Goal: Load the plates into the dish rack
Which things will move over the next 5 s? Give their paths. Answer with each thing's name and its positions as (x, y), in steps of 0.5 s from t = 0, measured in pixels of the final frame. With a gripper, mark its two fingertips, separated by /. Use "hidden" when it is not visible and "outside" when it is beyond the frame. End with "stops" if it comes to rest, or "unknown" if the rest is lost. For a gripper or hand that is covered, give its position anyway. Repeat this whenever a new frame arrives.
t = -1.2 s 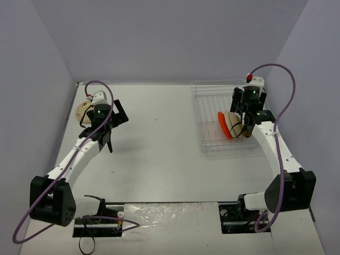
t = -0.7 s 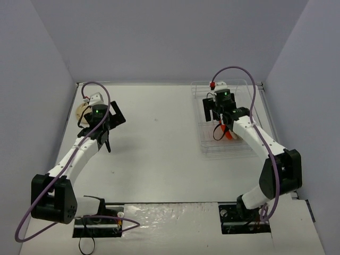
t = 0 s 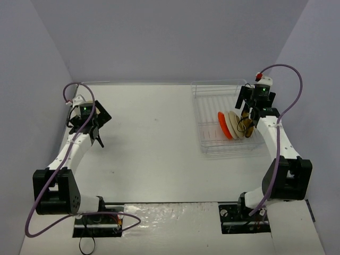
cream plate with floral pattern: (90, 112) (90, 112) (90, 112) (90, 112) (91, 110) (93, 109) (95, 108) (109, 104) (143, 98) (173, 105) (174, 108)
robot's left gripper: (90, 127)/(105, 115) (77, 133)/(91, 118) (74, 137)/(86, 122) (73, 136)/(84, 121) (77, 124)/(84, 111) (81, 119)/(83, 114) (83, 117)/(84, 116) (97, 113)/(98, 112) (125, 97)/(126, 97) (159, 100)/(160, 100) (158, 103)/(159, 103)
robot's right gripper: (240, 103)/(259, 107) (230, 106)/(248, 110) (228, 106)/(246, 109) (227, 97)/(246, 100) (227, 96)/(246, 99) (228, 97)/(248, 101) (229, 98)/(249, 101) (220, 99)/(240, 101) (193, 110)/(210, 105) (177, 108)/(191, 102) (184, 103)/(185, 103)

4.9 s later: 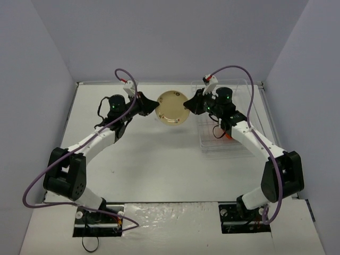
cream plate with floral pattern: (173, 108) (178, 110) (196, 108) hidden (217, 115) (220, 115) (220, 119) hidden hidden hidden (219, 125)
robot's left gripper: (158, 103)/(158, 103) (151, 101)/(164, 103) (118, 100)/(135, 97) (117, 105)/(135, 102) (114, 105)/(132, 102) (113, 105)/(130, 101) (112, 106)/(129, 101) (111, 106)/(129, 101) (111, 106)/(129, 102) (109, 108)/(127, 103) (98, 111)/(117, 104)
robot's right gripper: (184, 104)/(185, 103) (192, 104)/(193, 104) (210, 110)/(212, 110) (211, 111)/(213, 111) (216, 110)/(218, 109) (221, 109)/(222, 109) (219, 114)/(220, 113) (221, 117)/(225, 114) (207, 118)/(223, 110) (216, 100)/(239, 102) (248, 105)/(267, 119)

